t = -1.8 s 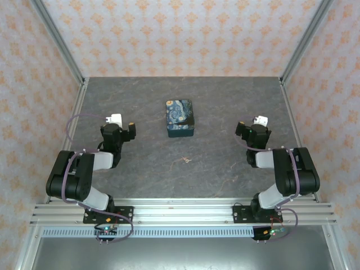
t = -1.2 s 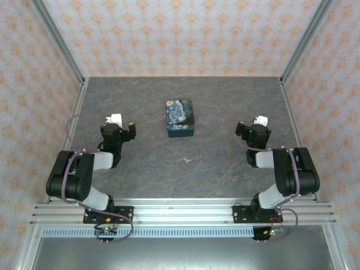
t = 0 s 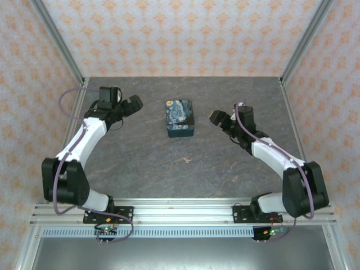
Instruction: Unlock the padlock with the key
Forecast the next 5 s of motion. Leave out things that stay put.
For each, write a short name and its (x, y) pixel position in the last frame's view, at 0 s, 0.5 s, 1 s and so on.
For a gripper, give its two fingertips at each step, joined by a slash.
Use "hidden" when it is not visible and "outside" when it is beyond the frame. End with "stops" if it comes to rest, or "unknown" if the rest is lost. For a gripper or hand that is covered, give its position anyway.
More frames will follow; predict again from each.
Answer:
blue Starry Night tin box: (180, 118) (180, 118) (173, 119) (172, 123) (173, 124) (176, 123) (181, 122) stops
robot's left gripper: (122, 112)/(138, 103) (149, 109)/(163, 99) (161, 106)/(174, 97) (176, 103)/(189, 95) (141, 105)/(156, 94) (147, 129)/(162, 118) (163, 117)/(178, 108) (166, 122)/(181, 113) (157, 116)/(173, 107) (148, 124)/(164, 115) (136, 124)/(152, 114)
robot's right gripper: (213, 116)/(223, 123) (194, 116)/(204, 123) (179, 118)/(190, 124) (171, 136)/(182, 139) (192, 106)/(203, 112) (185, 109)/(195, 114) (190, 120)/(199, 126) (193, 117)/(204, 126) (213, 104)/(228, 115) (212, 129)/(224, 137) (193, 146)/(205, 147)

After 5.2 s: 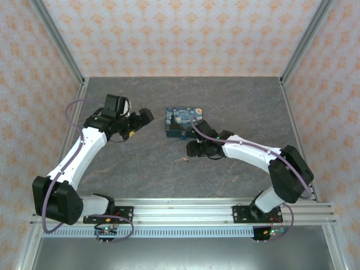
small metal key: (187, 160) (187, 160) (187, 160) hidden hidden hidden hidden hidden hidden (192, 102) (192, 100)
robot's left gripper: (136, 130)/(151, 119) (136, 128)/(150, 114) (139, 143)/(151, 129) (141, 142)/(154, 128) (143, 141)/(155, 128) (143, 141)/(155, 128) (144, 141)/(156, 128) (149, 141)/(161, 128) (162, 139)/(168, 123) (178, 118)/(176, 107) (192, 104)/(189, 95)
robot's right gripper: (190, 151)/(201, 150) (187, 154)/(197, 152) (187, 155)/(196, 153) (184, 156)/(192, 154) (183, 160)/(191, 157) (185, 160)/(189, 158) (187, 158)/(187, 158) (186, 152)/(186, 152) (191, 127)/(191, 127) (193, 103)/(193, 103) (195, 98)/(195, 98)

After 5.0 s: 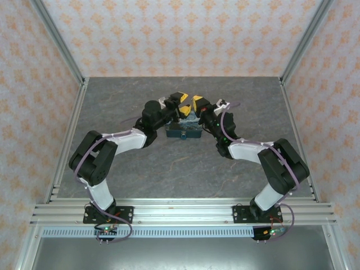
small metal key: (192, 100) (193, 100) (194, 101) (195, 104) (195, 106) (195, 106) (194, 105) (193, 105) (193, 106) (193, 106) (196, 110)
robot's left gripper: (190, 105)/(187, 95) (193, 102)/(191, 95) (193, 100)/(192, 98) (192, 103)/(192, 103) (193, 103)/(193, 103) (192, 108)/(192, 108) (192, 103)/(192, 103) stops
robot's right gripper: (195, 98)/(195, 98) (196, 98)/(196, 98) (198, 99)/(198, 99) (207, 100)/(205, 108) (208, 100)/(210, 106) (201, 103)/(201, 107) (195, 106)/(195, 109) (195, 105)/(195, 108) (194, 105)/(195, 108) (195, 107)/(195, 107) (197, 111)/(197, 111)

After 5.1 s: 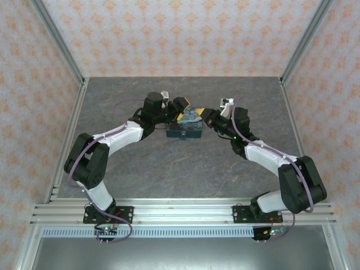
small metal key: (197, 111) (195, 122) (195, 121) (194, 117) (193, 114) (195, 113) (197, 112) (199, 111) (199, 111) (199, 111) (200, 114)
robot's left gripper: (184, 112)/(189, 104) (186, 118)/(189, 108) (190, 121)/(192, 115) (190, 118)/(192, 113) (191, 115)/(192, 112) (191, 113)/(191, 113) (195, 110)/(195, 110) stops
robot's right gripper: (199, 112)/(199, 112) (196, 122)/(196, 122) (198, 120)/(198, 120) (199, 114)/(199, 114) (197, 114)/(197, 114) (197, 112)/(197, 113) (208, 106)/(211, 111) (202, 107)/(204, 110) (200, 108)/(201, 110) (200, 109)/(201, 110) (201, 111)/(201, 111)

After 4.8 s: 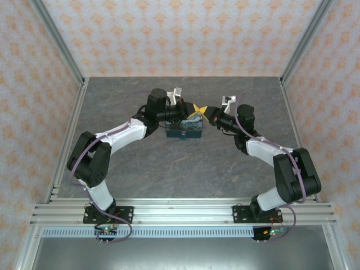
small metal key: (199, 111) (201, 116) (199, 120) (199, 118) (198, 116) (198, 117) (197, 118) (197, 118) (199, 116) (193, 112) (189, 105)
robot's left gripper: (198, 110)/(198, 110) (194, 111)/(198, 103) (193, 117)/(196, 108) (197, 120)/(199, 114) (195, 122)/(198, 114) (196, 123)/(200, 111) (198, 119)/(199, 115) (198, 118)/(198, 118) (199, 115)/(199, 115) (189, 108)/(189, 108) (188, 100)/(188, 100)
robot's right gripper: (200, 110)/(200, 110) (204, 115)/(204, 115) (200, 120)/(200, 120) (202, 115)/(202, 115) (201, 115)/(201, 115) (200, 117)/(200, 117) (199, 119)/(199, 119) (199, 118)/(199, 118) (200, 114)/(209, 113) (208, 106)/(213, 111) (201, 101)/(202, 107)

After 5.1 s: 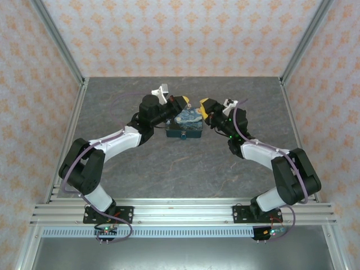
robot's right gripper: (201, 101)/(202, 107) (193, 99)/(193, 104) (192, 100)/(192, 103) (192, 101)/(192, 102) (192, 102)/(192, 104) (192, 103)/(192, 104) (192, 104)/(192, 104) (191, 102)/(191, 104) (191, 103)/(190, 104) (190, 103)/(190, 103) (192, 107)/(192, 107)

